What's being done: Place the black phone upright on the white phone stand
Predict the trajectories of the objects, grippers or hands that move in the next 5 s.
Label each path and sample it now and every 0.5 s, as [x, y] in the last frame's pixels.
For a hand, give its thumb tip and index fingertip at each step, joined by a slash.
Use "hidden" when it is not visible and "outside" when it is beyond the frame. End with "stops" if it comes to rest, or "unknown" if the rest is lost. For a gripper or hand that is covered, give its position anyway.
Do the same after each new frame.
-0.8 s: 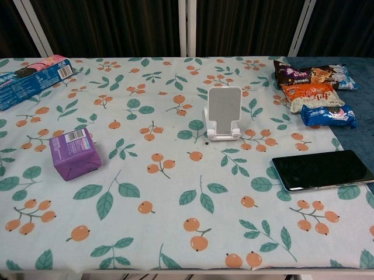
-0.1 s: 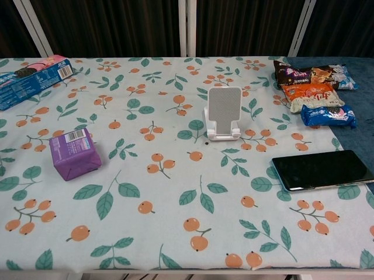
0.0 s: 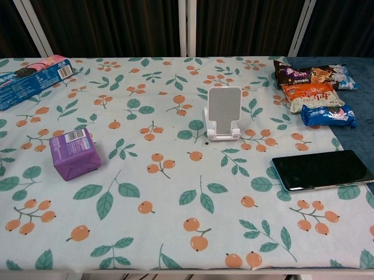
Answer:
black phone: [322, 170] [322, 170] [322, 170] [322, 170] [320, 171] [320, 171] [321, 167] [322, 134] [300, 75] [265, 52] [247, 62]
five-fingered robot hand: outside [373, 184]/[365, 125] [355, 191]/[314, 137] [348, 190]/[315, 134] [345, 190]/[313, 132] [344, 189]/[312, 130] [344, 187]/[324, 123] [345, 155]/[325, 94] [328, 84]/[294, 33] [292, 40]/[233, 1] [270, 44]/[199, 14]

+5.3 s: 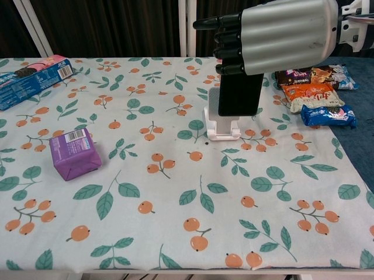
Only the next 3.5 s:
black phone: [243, 68] [233, 80] [228, 89] stops
five-fingered robot hand: [264, 51]/[193, 25] [254, 65]/[184, 41] [248, 74]/[179, 51] [248, 77]/[180, 54] [250, 76]/[183, 53] [260, 59]/[193, 35] [273, 28]/[207, 0] outside

